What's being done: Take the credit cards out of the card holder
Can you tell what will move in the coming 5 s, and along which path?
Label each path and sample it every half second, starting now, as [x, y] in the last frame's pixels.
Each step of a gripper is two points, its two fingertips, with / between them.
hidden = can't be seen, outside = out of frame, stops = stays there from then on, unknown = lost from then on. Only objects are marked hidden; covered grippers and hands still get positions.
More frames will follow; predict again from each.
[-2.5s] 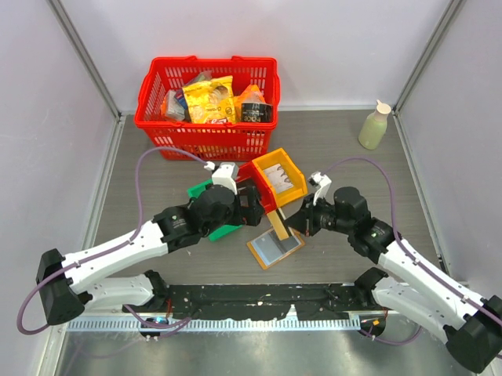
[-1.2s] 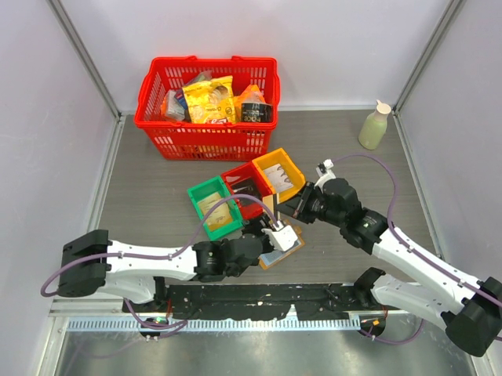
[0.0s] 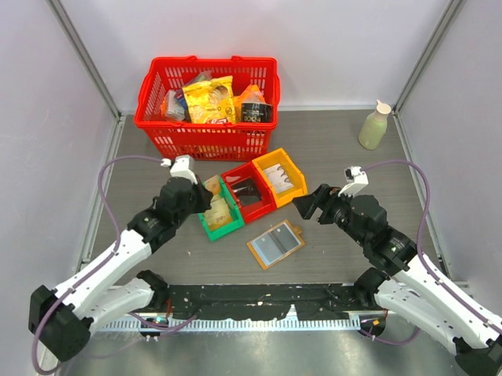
gold credit card: [211, 187] [211, 197] [213, 205] [215, 211] stops
black credit card: [285, 238] [285, 238] [285, 238] [285, 238] [282, 238] [280, 237] [278, 238] [277, 238] [277, 238] [275, 238] [266, 241]
robot's left gripper: [212, 193]/[212, 193] [220, 211]/[221, 211] [202, 205]/[218, 199] [220, 211]/[236, 209] [259, 236]/[267, 237] [255, 243]/[260, 243] [238, 243]/[246, 244] [242, 239]/[256, 240] [243, 244]/[253, 245] stops
robot's right gripper: [294, 199]/[314, 200] [296, 203]/[317, 202] [296, 207]/[317, 205] [288, 221]/[305, 217] [282, 236]/[293, 233] [280, 245]/[290, 241] [283, 245]/[293, 242] [278, 241]/[292, 236] [277, 243]/[287, 239] [272, 240]/[280, 237] [264, 251]/[272, 247]

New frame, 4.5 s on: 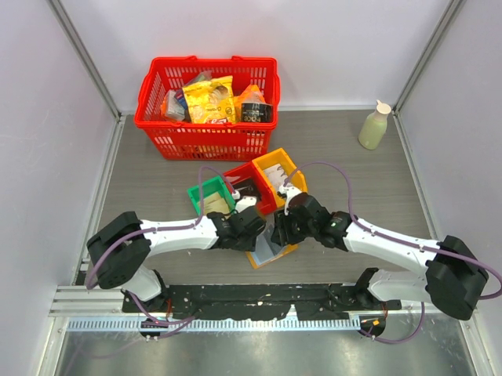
black credit card: [275, 238] [266, 241] [264, 247] [266, 246] [267, 246] [268, 246] [269, 245] [278, 237] [286, 227] [282, 222] [266, 221]
robot's left gripper: [244, 244]/[253, 246] [243, 245]/[252, 246] [242, 238]/[251, 238] [255, 244]/[258, 244] [256, 245]/[256, 245] [256, 246]/[256, 246] [256, 247]/[256, 247] [256, 247]/[256, 247] [249, 245]/[260, 247] [241, 215]/[265, 210] [242, 211]/[262, 198]
robot's right gripper: [272, 240]/[281, 237] [264, 251]/[272, 247] [276, 237]/[288, 233] [275, 232]/[283, 231] [271, 243]/[274, 243] [272, 243]/[272, 243] [273, 243]/[276, 244] [280, 237]/[280, 237] [292, 226]/[292, 226] [288, 222]/[288, 222] [272, 223]/[272, 222]

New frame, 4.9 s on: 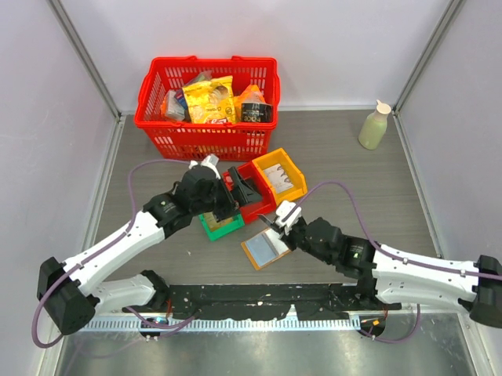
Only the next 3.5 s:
black credit card: [267, 222] [260, 215] [253, 203] [246, 191] stops
robot's left gripper: [241, 210]/[261, 197] [257, 209]/[263, 204] [246, 199]/[246, 199] [234, 181]/[234, 181] [234, 180]/[250, 170] [179, 170]/[204, 156] [90, 213]/[113, 199] [92, 221]/[116, 205]
robot's right gripper: [272, 223]/[273, 223] [265, 220]/[266, 219] [265, 221]/[286, 203] [287, 213]/[311, 206] [296, 216]/[321, 211] [330, 203]/[358, 204] [382, 195]/[407, 204] [389, 195]/[413, 205]

